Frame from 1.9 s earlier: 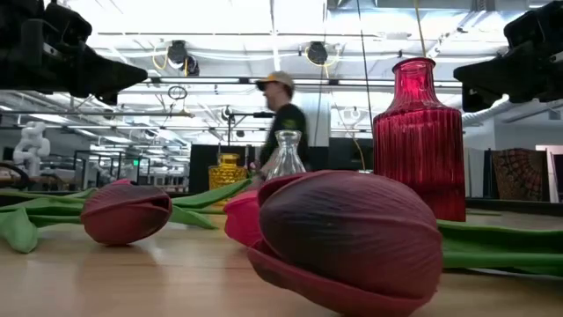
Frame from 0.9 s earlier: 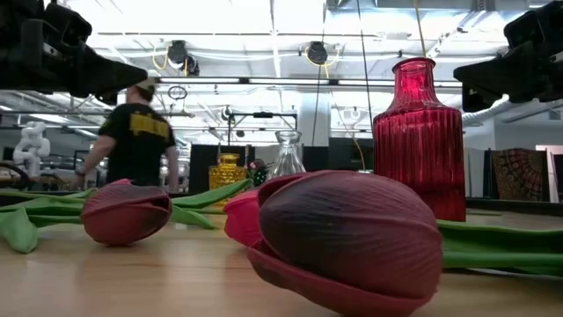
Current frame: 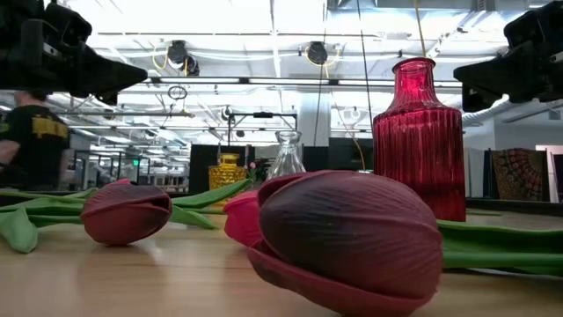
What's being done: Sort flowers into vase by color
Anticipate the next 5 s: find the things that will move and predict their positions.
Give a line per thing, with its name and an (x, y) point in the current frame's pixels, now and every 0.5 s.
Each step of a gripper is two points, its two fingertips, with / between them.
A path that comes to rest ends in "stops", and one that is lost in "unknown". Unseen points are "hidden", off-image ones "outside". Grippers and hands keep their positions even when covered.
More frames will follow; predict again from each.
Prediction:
robot's left gripper: (145, 77)/(143, 75) (145, 77)/(143, 75) (145, 77)/(143, 75) (145, 77)/(143, 75) (145, 77)/(143, 75) (145, 77)/(143, 75) (145, 77)/(143, 75) (145, 77)/(144, 76) (148, 78)/(147, 76) outside outside
robot's right gripper: (454, 74)/(454, 74) (454, 74)/(454, 74) (454, 74)/(454, 74) (454, 74)/(454, 74) (454, 74)/(454, 74) (454, 74)/(454, 74) outside outside (389, 61)/(389, 61) (387, 86)/(387, 86) (386, 89)/(386, 89)

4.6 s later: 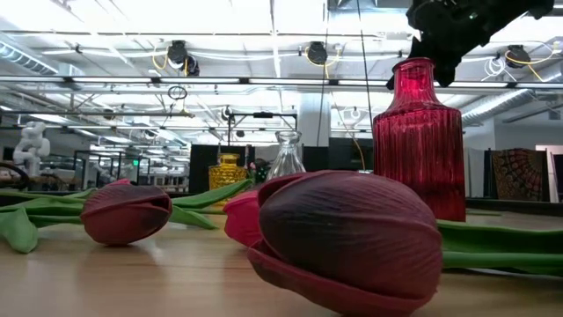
dark purple tulip: hidden hidden hidden hidden hidden hidden hidden hidden (345, 105) (360, 26) (366, 4)
robot's left gripper: outside (204, 11)/(204, 8) (216, 31)/(215, 29) (215, 47)/(215, 46) (215, 52)/(214, 50) (216, 51)/(215, 49) (221, 42)/(221, 41) (221, 42)/(221, 40) (222, 41)/(222, 39) (261, 19)/(261, 12) (306, 11)/outside
robot's right gripper: (387, 86)/(387, 86) (385, 95)/(385, 95) (365, 148)/(365, 148) (370, 174)/(374, 175) (372, 180)/(372, 179) (365, 197)/(364, 195) (365, 210)/(364, 208) (360, 190)/(360, 190) (352, 78)/(352, 78) outside outside

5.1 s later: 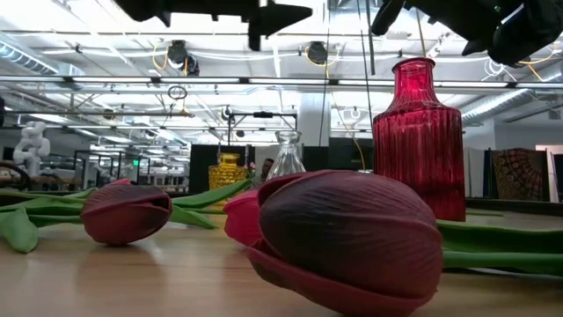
dark purple tulip: (367, 3) (364, 3) (360, 7) (359, 8) (358, 12) (355, 15) (323, 12) (286, 6) (254, 3) (247, 28) (239, 65)
robot's left gripper: (313, 10)/outside (349, 10)/outside outside outside outside outside outside outside outside (246, 40)/(247, 39) (238, 68)/(238, 67)

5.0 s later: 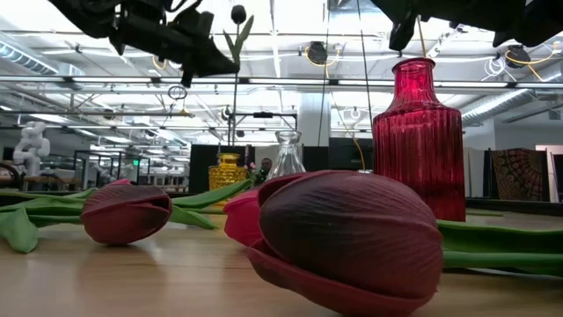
dark purple tulip: (238, 67) (229, 78) (238, 94) (242, 116) (241, 128) stops
dark purple tulip: (400, 207) (400, 207) (400, 207) (400, 207) (400, 207) (400, 207) (400, 207) (400, 207) (397, 204) (366, 172) (334, 88)
robot's left gripper: (237, 71)/(237, 70) (229, 81)/(229, 81) (235, 99)/(236, 99) (238, 122)/(240, 121) (217, 147)/(225, 143) (198, 108)/(204, 101) (197, 85)/(200, 72) (200, 73)/(202, 58) (200, 76)/(203, 62) (200, 75)/(203, 62) (214, 57)/(216, 40)
robot's right gripper: outside outside outside outside (362, 7)/(357, 24) (371, 102)/(374, 107) (386, 162)/(391, 161) (375, 203)/(379, 201) (378, 209)/(378, 208) (357, 164)/(357, 164) (340, 95)/(340, 95)

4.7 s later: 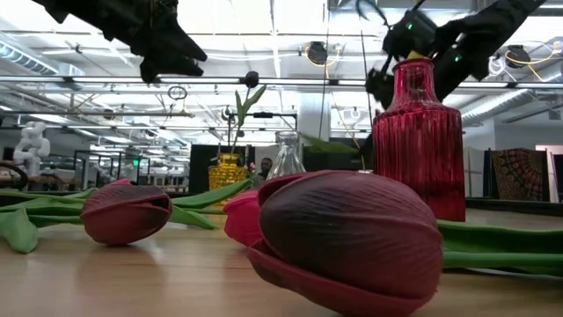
dark purple tulip: (347, 151) (325, 45) (318, 23) (311, 15) (298, 15) (298, 16) (301, 19) (290, 24) (264, 35) (234, 48) (221, 63)
robot's left gripper: (202, 72)/(204, 59) (233, 46)/(235, 29) (260, 34)/(263, 3) (270, 33)/(273, 0) (297, 37)/(301, 4) (298, 29)/(303, 3) (304, 26)/(305, 17) (297, 20)/(297, 18) (259, 23)/(259, 22) (241, 64)/(241, 63) (224, 78)/(224, 78)
robot's right gripper: (359, 150)/(359, 150) (325, 45)/(325, 45) (310, 13)/(310, 14) outside/(301, 0) outside outside outside outside/(291, 6) outside/(318, 8) outside/(321, 13) outside/(322, 18)

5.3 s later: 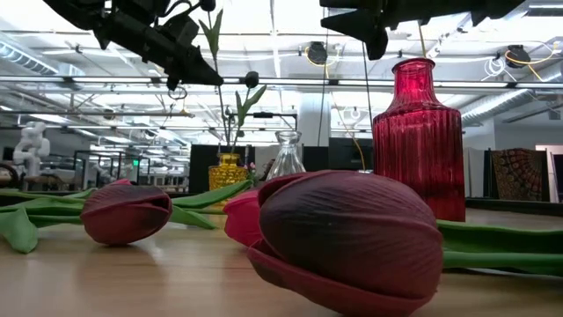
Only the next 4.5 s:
dark purple tulip: (216, 69) (212, 84) (219, 107) (207, 112) stops
burgundy tulip: (387, 244) (387, 244) (387, 244) (387, 244) (387, 244) (387, 244) (387, 244) (385, 243) (374, 239) (369, 236)
bright pink tulip: (356, 225) (356, 225) (356, 225) (356, 225) (356, 225) (356, 225) (356, 225) (352, 224) (334, 221) (327, 223)
robot's left gripper: (221, 83)/(221, 83) (216, 100)/(217, 99) (213, 110)/(217, 106) (181, 136)/(185, 132) (173, 104)/(175, 93) (175, 99)/(175, 88) (175, 99)/(177, 88) (178, 95)/(180, 85) (178, 95)/(180, 85) (183, 87)/(185, 73)
robot's right gripper: (322, 2)/(322, 21) (321, 5)/(322, 23) (321, 7)/(322, 25) (360, 18)/(359, 36) (432, 79)/(427, 95) (542, 116)/(510, 128) outside outside outside outside

